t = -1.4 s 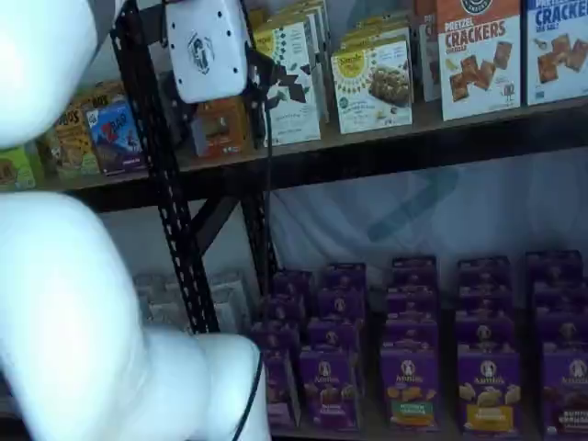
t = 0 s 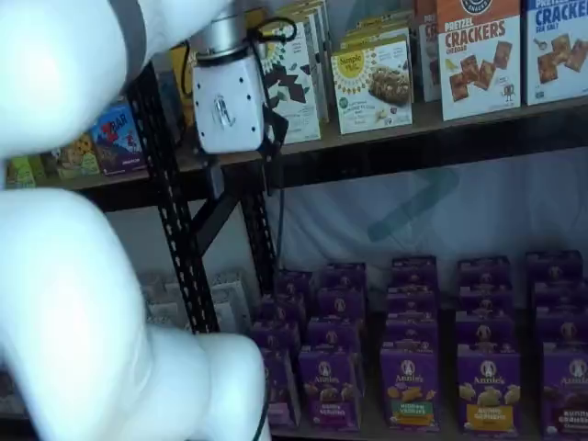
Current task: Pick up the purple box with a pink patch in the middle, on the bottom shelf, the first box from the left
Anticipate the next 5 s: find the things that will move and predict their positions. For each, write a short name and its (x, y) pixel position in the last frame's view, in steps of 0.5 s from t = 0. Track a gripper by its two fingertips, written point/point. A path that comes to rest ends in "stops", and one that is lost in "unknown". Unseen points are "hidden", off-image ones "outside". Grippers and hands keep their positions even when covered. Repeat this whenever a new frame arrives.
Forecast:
gripper: (220, 191)/(269, 189) (230, 217)/(276, 215) (245, 254)/(289, 253) (248, 286)/(290, 287) (247, 316)/(288, 318) (247, 337)/(286, 338) (244, 351)/(281, 353) (237, 363)/(273, 365) (233, 371)/(268, 373) (234, 366)/(268, 367) (243, 361)/(276, 362)

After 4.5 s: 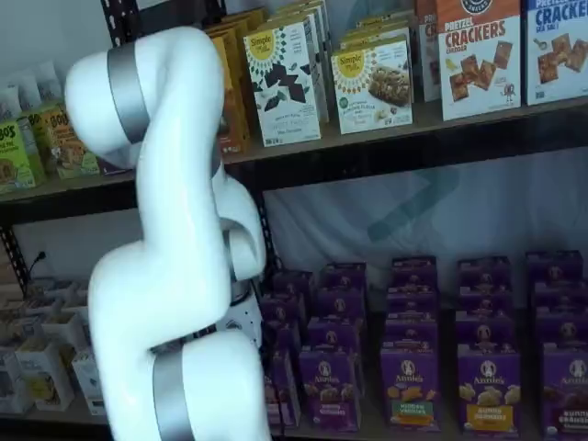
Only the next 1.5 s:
gripper: (234, 366)/(268, 367) (243, 361)/(276, 362) (247, 355)/(279, 357) (249, 348)/(280, 350)

